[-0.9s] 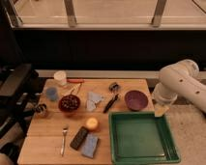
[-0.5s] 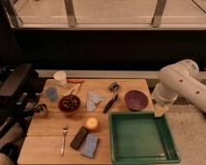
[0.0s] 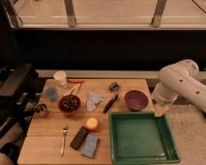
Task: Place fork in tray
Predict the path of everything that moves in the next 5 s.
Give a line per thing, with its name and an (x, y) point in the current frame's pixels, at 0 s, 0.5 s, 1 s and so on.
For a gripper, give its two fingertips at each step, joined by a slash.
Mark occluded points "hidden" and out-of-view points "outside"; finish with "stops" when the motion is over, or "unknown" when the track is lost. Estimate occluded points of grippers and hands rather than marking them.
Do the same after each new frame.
robot's right gripper: (158, 117)/(153, 98) (158, 117)/(153, 98) (158, 117)/(153, 98) (154, 116)/(145, 97) (135, 116)/(120, 100) (133, 116)/(118, 100) (121, 114)/(104, 102) (99, 115)/(80, 107) (83, 122)/(63, 118) (81, 123)/(61, 120) (75, 120)/(56, 119)

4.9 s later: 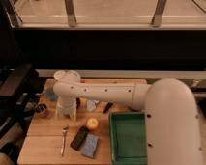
silver fork: (64, 140) (64, 140) (64, 140) (63, 141) (64, 136) (66, 129) (68, 122) (81, 121) (85, 120) (94, 115) (110, 114)
robot's right gripper: (76, 120)/(57, 119) (74, 121)/(56, 121) (70, 124)/(52, 125) (65, 128)/(55, 128) (61, 128)/(60, 128) (64, 122)/(63, 122) (76, 116)/(75, 116) (92, 116)/(90, 116) (96, 116)/(94, 116) (103, 113)/(102, 112) (123, 109)/(122, 108)

